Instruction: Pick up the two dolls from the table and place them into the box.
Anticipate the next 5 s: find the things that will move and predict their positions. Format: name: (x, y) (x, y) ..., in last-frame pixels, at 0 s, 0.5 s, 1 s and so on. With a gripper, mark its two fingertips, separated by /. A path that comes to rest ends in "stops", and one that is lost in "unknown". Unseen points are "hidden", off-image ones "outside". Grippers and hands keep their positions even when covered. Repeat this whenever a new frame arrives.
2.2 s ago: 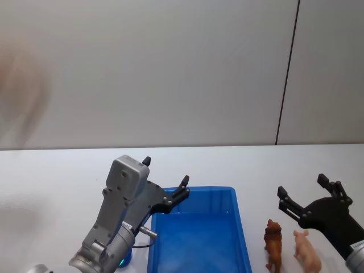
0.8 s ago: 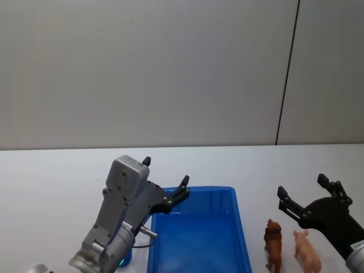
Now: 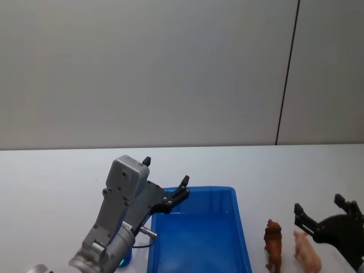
pink toy pig: (307, 253) (307, 253) (307, 253) (307, 252) (303, 236) (290, 212) (248, 202) (208, 229) (175, 260) stops
robot's right gripper: (297, 207)/(334, 197) (302, 237)/(340, 228) (301, 258)/(339, 250) (299, 257)/(323, 252) (298, 248)/(312, 245) (287, 217)/(301, 213) (245, 203)/(258, 197) (205, 214)/(228, 203) (217, 213)/(251, 199) (253, 212)/(289, 202) (269, 230)/(307, 222)

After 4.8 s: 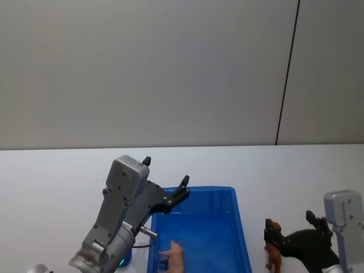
brown toy lion: (273, 245) (273, 245) (273, 245) (273, 244) (268, 237) (249, 214) (225, 208) (200, 250) stops
robot's left gripper: (148, 158)/(184, 177) (148, 158)/(184, 177) (148, 158)/(184, 177) (148, 158)/(184, 177) (148, 158)/(184, 177) (148, 158)/(184, 177) (148, 158)/(184, 177) (148, 158)/(184, 177) (148, 158)/(184, 177) (148, 158)/(184, 177) (135, 163)/(172, 180)
robot's right gripper: (267, 222)/(305, 214) (266, 242)/(304, 233) (256, 250)/(293, 241) (260, 257)/(284, 251) (269, 251)/(280, 249) (259, 224)/(270, 221) (226, 208)/(238, 203) (201, 212)/(229, 200) (222, 211)/(257, 199) (257, 210)/(294, 200) (268, 209)/(307, 201)

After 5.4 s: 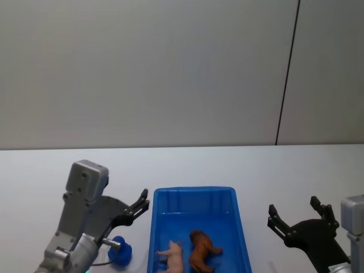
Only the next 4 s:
blue round toy: (120, 252) (120, 252) (119, 252) (119, 252) (118, 252) (115, 249) (117, 219) (142, 194) (199, 231)
robot's left gripper: (106, 177)/(144, 190) (95, 195)/(132, 206) (99, 211)/(133, 222) (101, 227)/(133, 238) (109, 239)/(126, 245) (111, 237)/(123, 241) (114, 208)/(123, 211) (142, 180)/(148, 183) (177, 166)/(193, 176)

